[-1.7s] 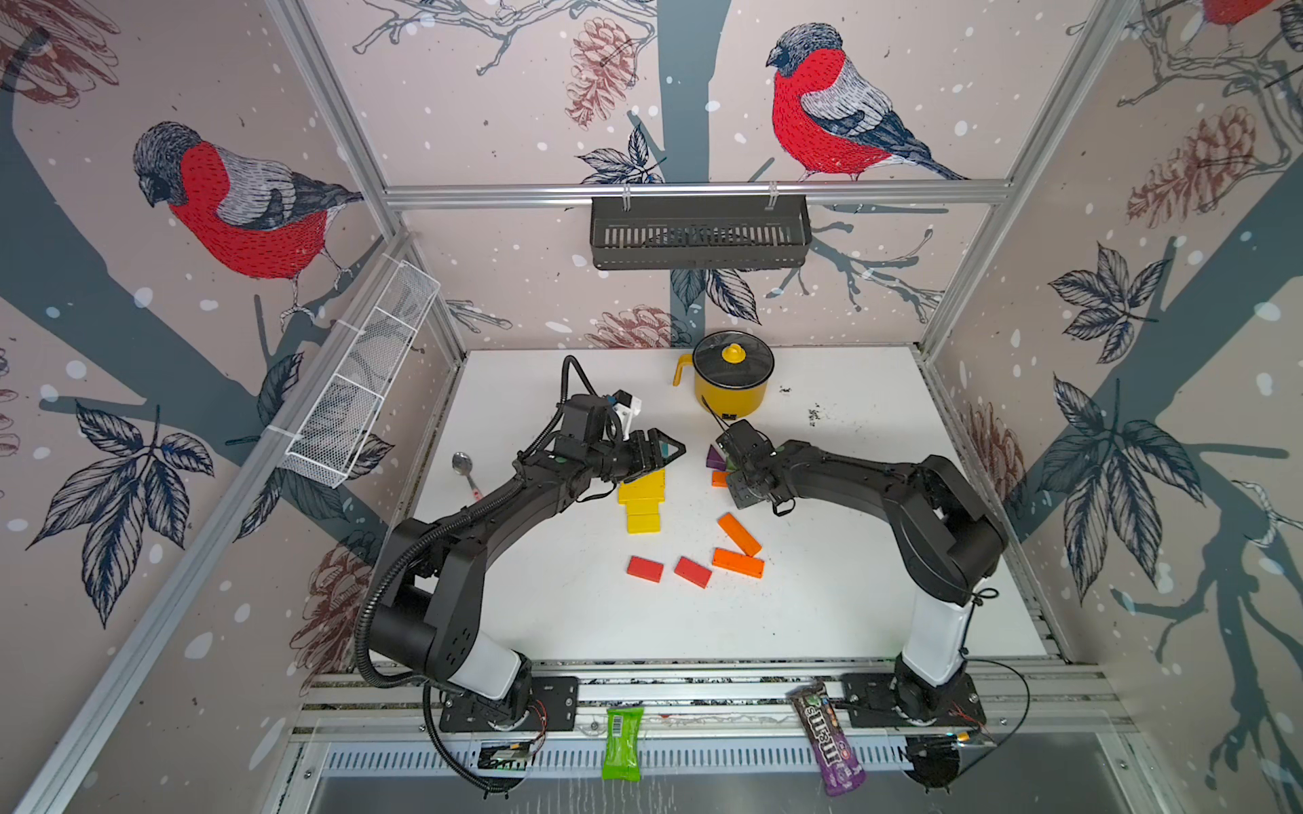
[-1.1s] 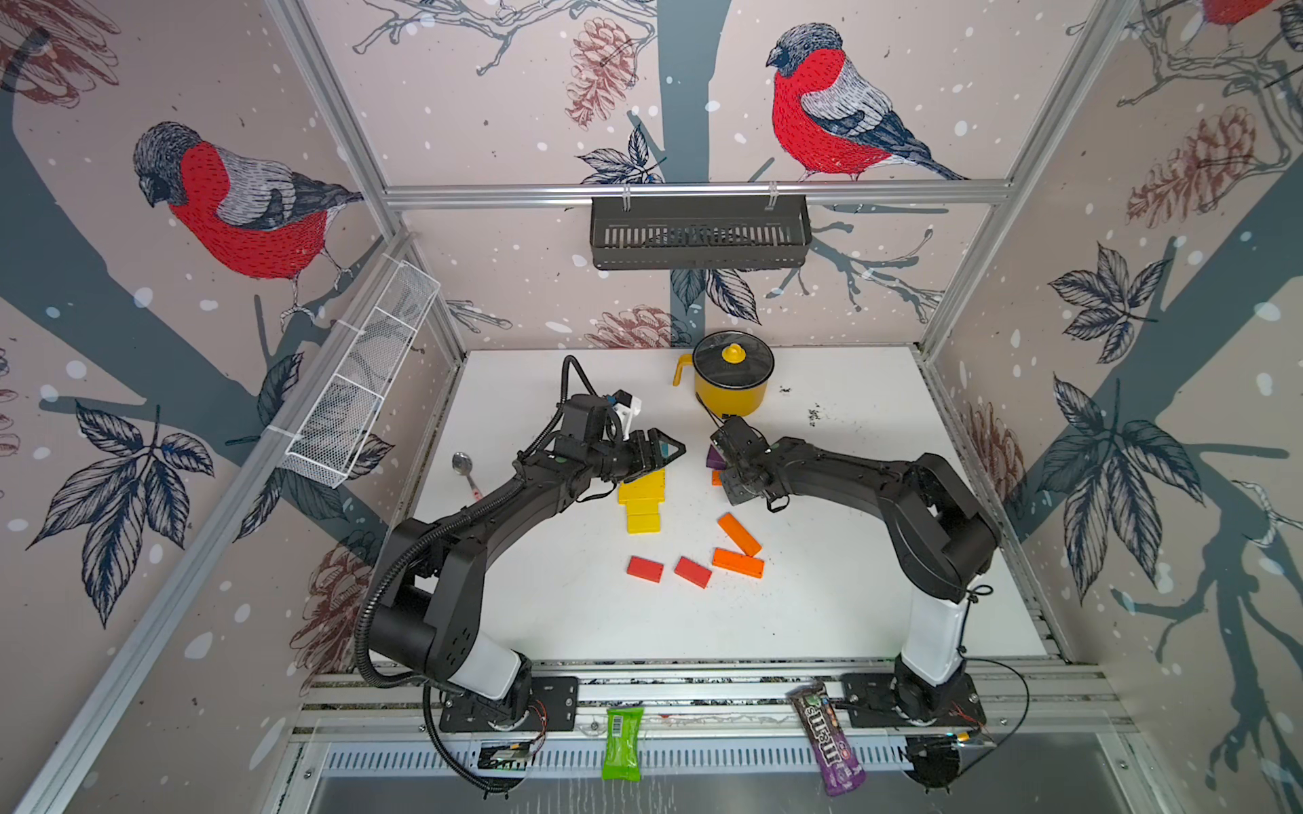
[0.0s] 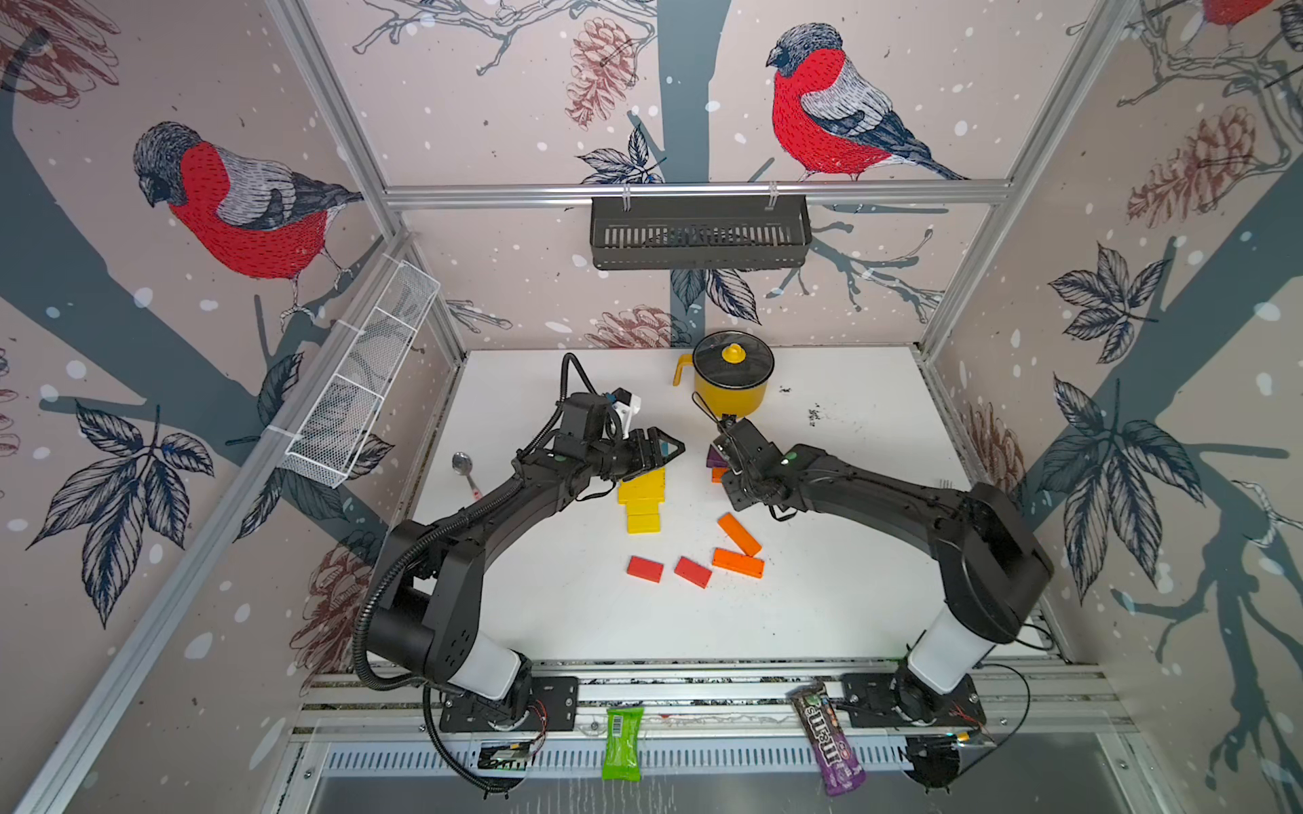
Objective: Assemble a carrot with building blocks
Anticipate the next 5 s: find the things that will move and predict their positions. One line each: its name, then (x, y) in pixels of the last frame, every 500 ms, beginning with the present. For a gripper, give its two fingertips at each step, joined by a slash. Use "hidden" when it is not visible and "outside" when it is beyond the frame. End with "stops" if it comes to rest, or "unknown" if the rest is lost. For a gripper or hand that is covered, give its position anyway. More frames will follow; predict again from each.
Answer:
orange long block 2: (739, 533) (739, 533) (737, 531) (728, 515) (726, 506) (734, 505) (739, 500) stops
robot's left gripper: (660, 457)/(683, 447) (638, 469)/(664, 460) (627, 500)/(653, 489) stops
robot's right gripper: (734, 486)/(752, 478) (734, 538)/(757, 525) (733, 540)/(744, 533) (727, 504)/(738, 497) (724, 517)/(737, 506) (739, 514)/(761, 499) (747, 512)/(773, 498) (737, 506)/(760, 500) (742, 506)/(769, 500) (738, 510)/(762, 504) (732, 505)/(759, 500)

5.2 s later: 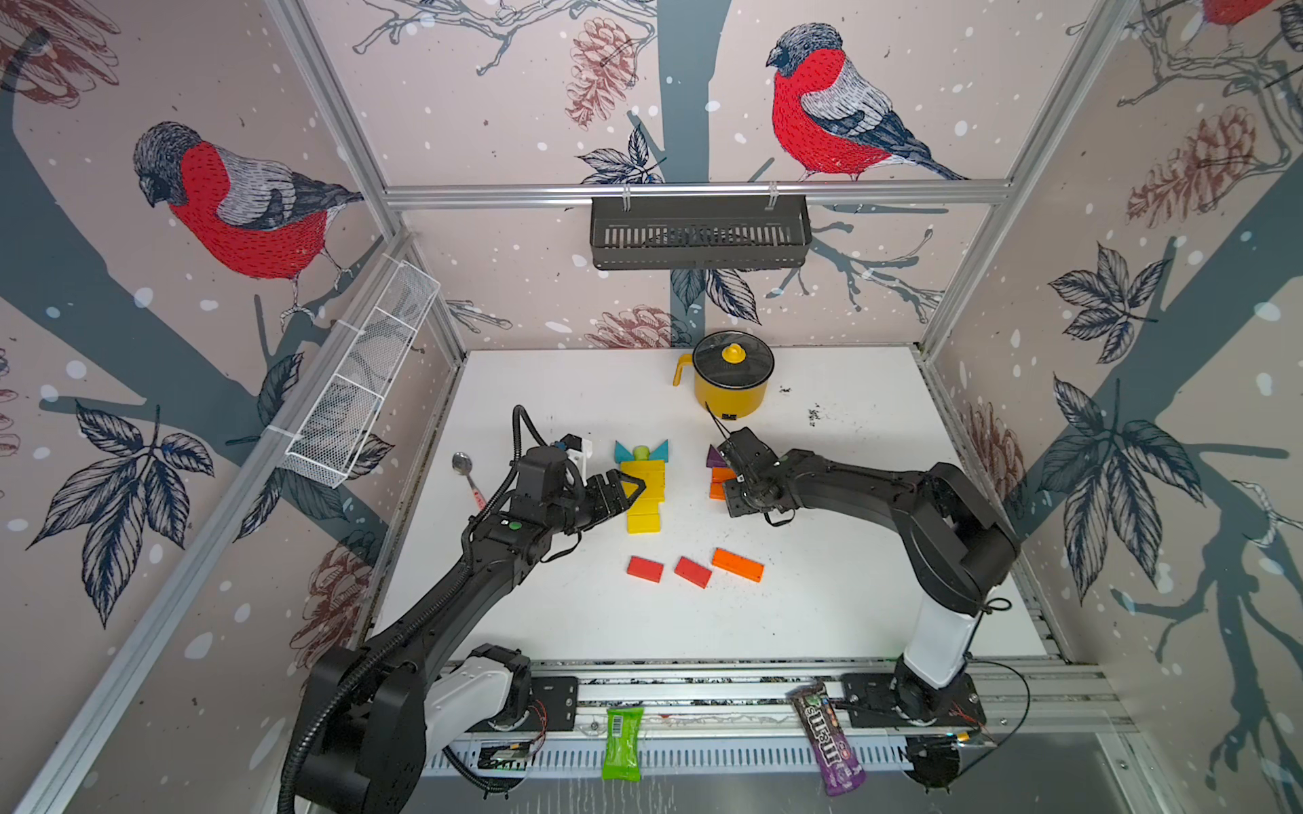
orange long block 3: (737, 564) (737, 564) (737, 564) (741, 569) (743, 554) (735, 533) (731, 529) hidden hidden hidden (737, 512)
robot's right gripper: (731, 501)/(757, 495) (733, 496)/(759, 491) (723, 534)/(747, 524) (723, 573)/(739, 562) (736, 541)/(750, 537) (721, 521)/(735, 519) (723, 528)/(732, 519) (730, 520)/(738, 508) (727, 510)/(746, 488) (752, 545)/(778, 540) (756, 538)/(773, 537)

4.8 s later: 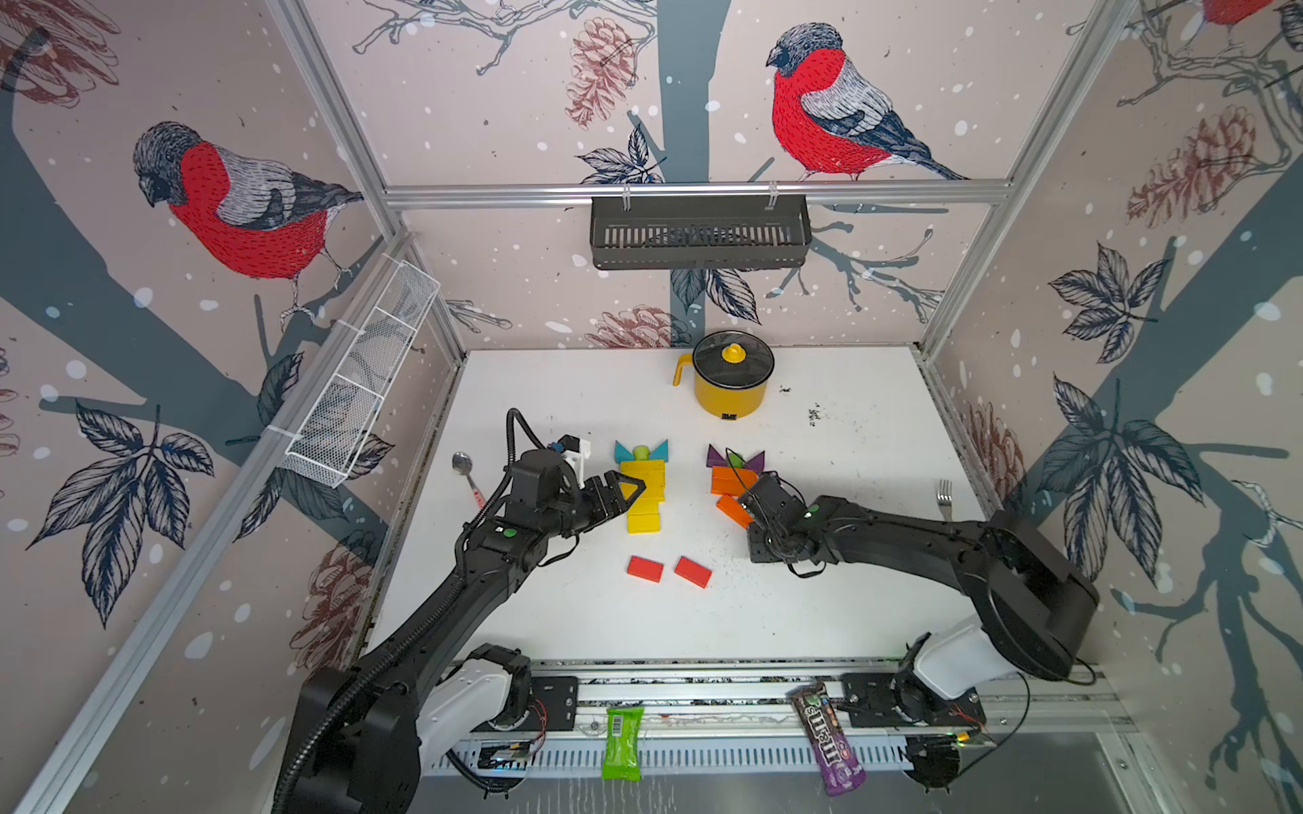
robot's left gripper: (618, 500)/(643, 485) (618, 501)/(643, 487) (618, 501)/(643, 487) (618, 503)/(643, 488) (618, 501)/(643, 486) (618, 501)/(643, 486) (618, 501)/(643, 486) (616, 501)/(642, 487) (614, 502)/(640, 488) (614, 502)/(640, 488) (581, 522)/(607, 497)
robot's right gripper: (755, 544)/(775, 543) (755, 533)/(772, 532) (755, 514)/(776, 512) (751, 533)/(769, 530) (745, 524)/(767, 520) (737, 517)/(757, 514) (732, 511)/(756, 509) (706, 497)/(745, 492) (706, 503)/(745, 494) (708, 501)/(746, 492) (701, 547)/(724, 531)

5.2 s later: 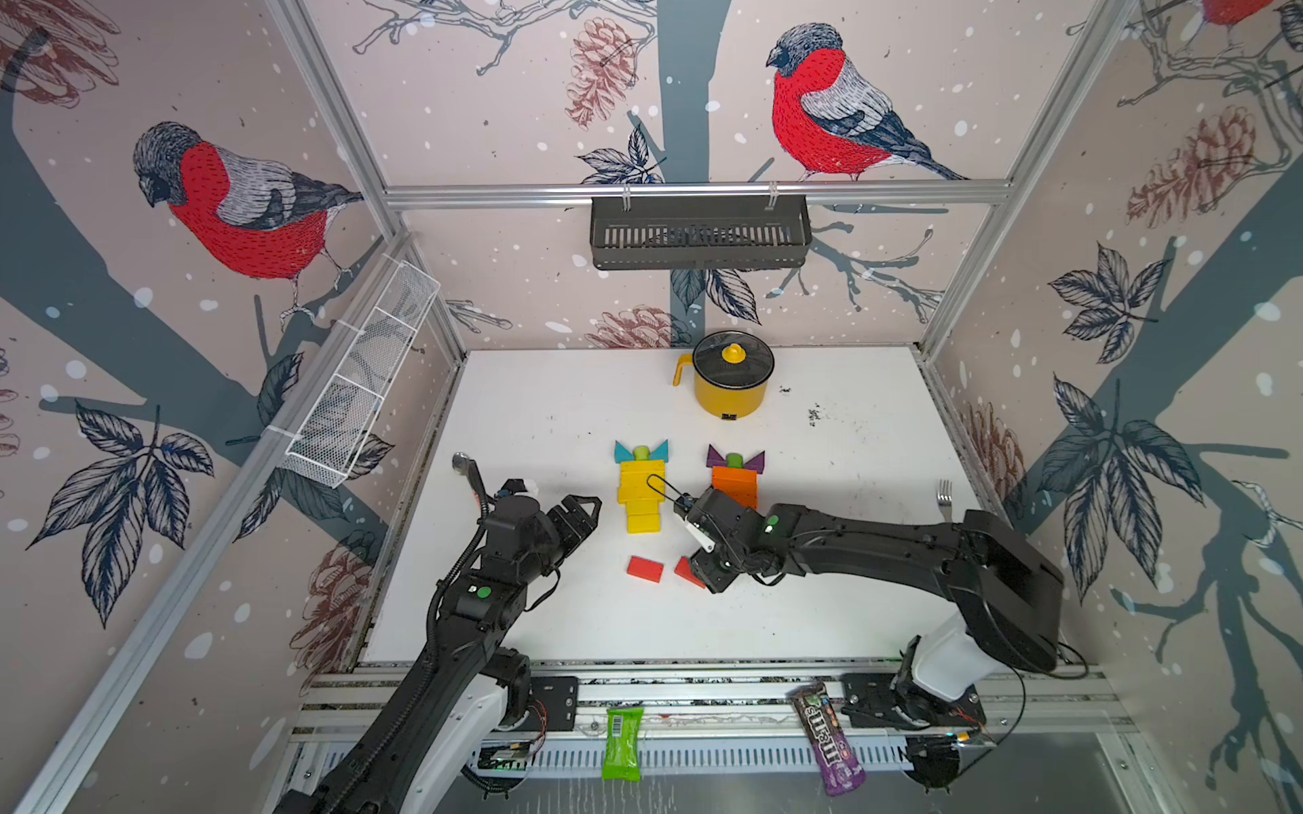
red short block 1: (692, 572) (695, 565) (700, 554) hidden hidden hidden hidden (731, 522) (733, 517) (733, 515) hidden
robot's right gripper: (694, 573)/(715, 553) (689, 578)/(697, 568) (722, 541)/(732, 531) (734, 536)/(744, 527) (724, 537)/(739, 523) (725, 548)/(751, 529) (731, 534)/(760, 518) (736, 533)/(766, 517) (741, 528)/(772, 512) (741, 525)/(772, 508) (701, 530)/(718, 517)

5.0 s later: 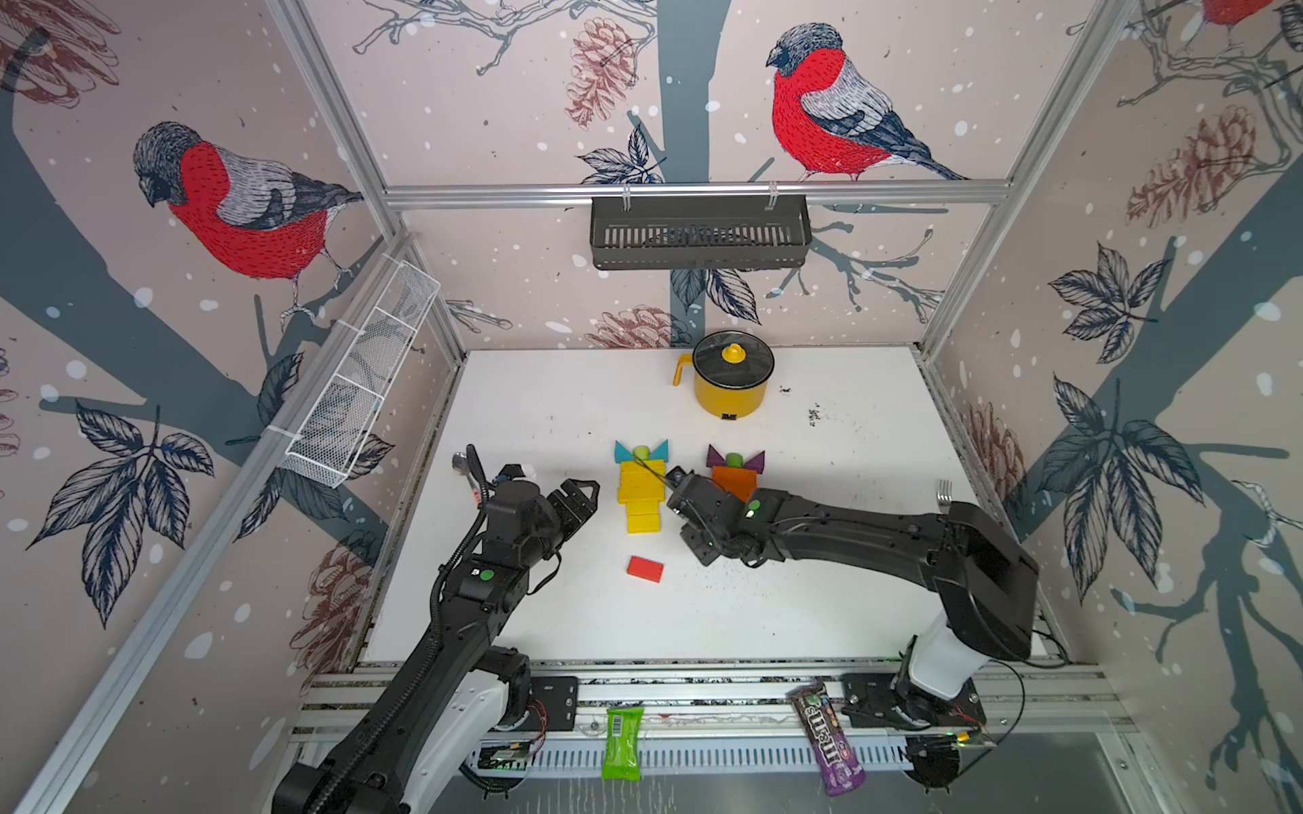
red short block 2: (645, 568) (645, 568) (662, 561) (712, 543) (750, 540) (753, 541) (744, 545) stops
robot's left gripper: (570, 512)/(595, 485) (551, 536)/(572, 503) (555, 536)/(577, 503) (585, 511)/(605, 484) (618, 509)/(640, 487) (635, 513)/(659, 494) (633, 511)/(659, 492) (624, 509)/(651, 489) (617, 512)/(644, 492) stops
robot's right gripper: (693, 534)/(709, 521) (640, 580)/(657, 556) (650, 573)/(658, 561) (715, 548)/(725, 539) (749, 542)/(761, 534) (754, 545)/(766, 538) (741, 551)/(753, 544) (732, 560)/(746, 549) (737, 555)/(766, 540) (749, 576)/(779, 566) (747, 566)/(778, 557)

